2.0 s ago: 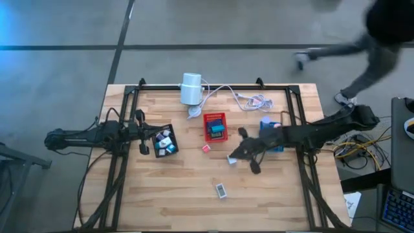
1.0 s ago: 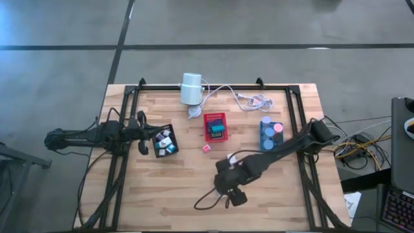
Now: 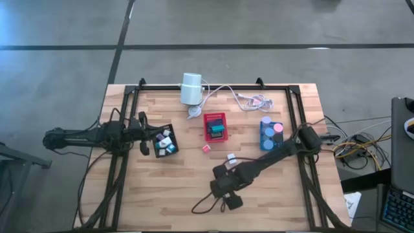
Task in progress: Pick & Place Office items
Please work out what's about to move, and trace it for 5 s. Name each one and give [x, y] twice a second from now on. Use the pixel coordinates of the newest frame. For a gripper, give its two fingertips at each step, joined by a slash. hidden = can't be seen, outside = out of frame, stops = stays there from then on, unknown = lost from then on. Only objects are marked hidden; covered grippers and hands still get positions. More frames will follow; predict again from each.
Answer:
white rectangular stamp: hidden hidden hidden [233, 162] [254, 149] [268, 141] [270, 144] [269, 144] [268, 141] [262, 143] [257, 141]
robot's left gripper: [164, 129]/[164, 129] [164, 130]/[164, 130] [164, 130]/[164, 130] [165, 130]/[165, 130] [165, 130]/[165, 130] [164, 128]/[164, 128] [164, 127]/[164, 127] [163, 125]/[163, 125] [161, 122]/[161, 122] [160, 126]/[160, 126] [161, 126]/[161, 126]
robot's right gripper: [223, 200]/[217, 185] [223, 200]/[217, 185] [219, 199]/[214, 188] [226, 180]/[222, 166] [256, 154]/[252, 141] [270, 148]/[267, 134] [271, 152]/[267, 139] [271, 151]/[267, 138] [268, 147]/[266, 134] [262, 150]/[260, 136] [257, 150]/[256, 137]

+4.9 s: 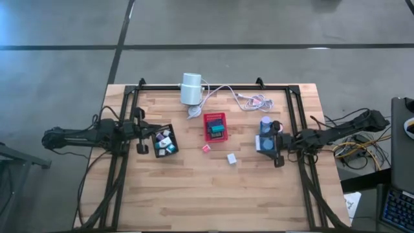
white rectangular stamp: [257, 143] [254, 133] [232, 126] hidden [215, 127] [215, 126] [215, 121] stops
robot's right gripper: [257, 150]/[256, 137] [253, 141]/[254, 128] [234, 129]/[237, 117] [215, 132]/[215, 121] [213, 133]/[213, 123] [214, 135]/[214, 121] [210, 130]/[210, 116] [240, 118]/[240, 115] [265, 122]/[265, 122] [279, 125]/[279, 125] [272, 129]/[272, 129]

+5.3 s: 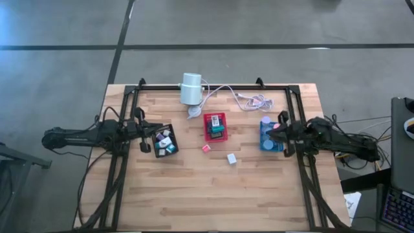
robot's left gripper: [162, 125]/[162, 125] [163, 124]/[163, 124] [168, 123]/[168, 123] [195, 130]/[196, 133] [203, 141]/[209, 154] [202, 141]/[209, 154] [201, 141]/[208, 154] [202, 140]/[209, 153] [201, 139]/[209, 151] [204, 146]/[207, 153] [205, 148]/[206, 152]

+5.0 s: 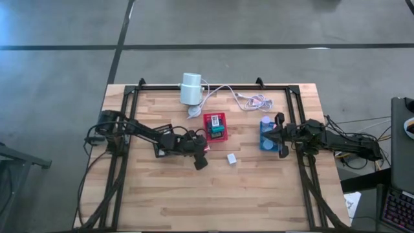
small pink stamp: [206, 148] [205, 150] [176, 129] [162, 128] [160, 135] [160, 140] [160, 139] [158, 128] [162, 119] hidden hidden
robot's left gripper: [205, 148]/[206, 152] [205, 150]/[206, 154] [178, 129]/[179, 133] [162, 128]/[162, 133] [162, 134]/[162, 139] [163, 141]/[162, 145] [163, 140]/[162, 145] [154, 124]/[154, 129] [162, 117]/[164, 121] [164, 133]/[165, 138] [160, 133]/[161, 136]

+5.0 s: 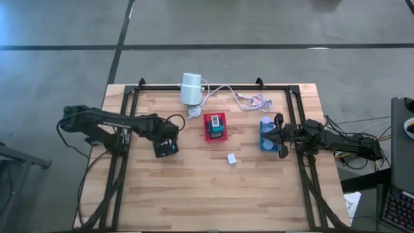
robot's left gripper: [160, 133]/[161, 136] [159, 132]/[162, 140] [174, 128]/[174, 134] [166, 131]/[166, 131] stops
robot's right gripper: [261, 135]/[261, 135] [261, 135]/[261, 135] [260, 136]/[260, 136] [260, 136]/[260, 136] [259, 136]/[259, 136] [259, 131]/[259, 131] [262, 127]/[262, 127] [263, 117]/[263, 117] [249, 125]/[249, 125] [235, 142]/[236, 141] [227, 164]/[234, 156]

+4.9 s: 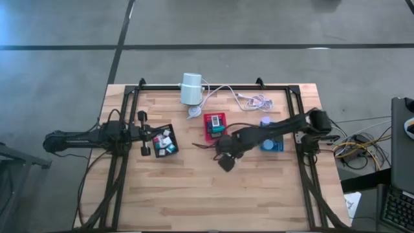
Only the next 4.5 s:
small white square stamp: [232, 159] [232, 159] [232, 159] hidden hidden [243, 137] [262, 136] [265, 134] [263, 133] [255, 129]
robot's left gripper: [164, 131]/[164, 131] [164, 131]/[164, 131] [164, 131]/[164, 131] [164, 131]/[164, 131] [164, 131]/[164, 132] [163, 129]/[163, 129] [160, 126]/[160, 126] [160, 126]/[160, 126] [160, 126]/[160, 126] [169, 121]/[169, 121]
robot's right gripper: [228, 160]/[234, 153] [229, 166]/[236, 157] [226, 166]/[234, 157] [229, 163]/[232, 158] [216, 159]/[217, 153] [244, 143]/[243, 136] [263, 140]/[262, 134] [262, 142]/[261, 136] [262, 141]/[261, 135] [253, 135]/[252, 128]

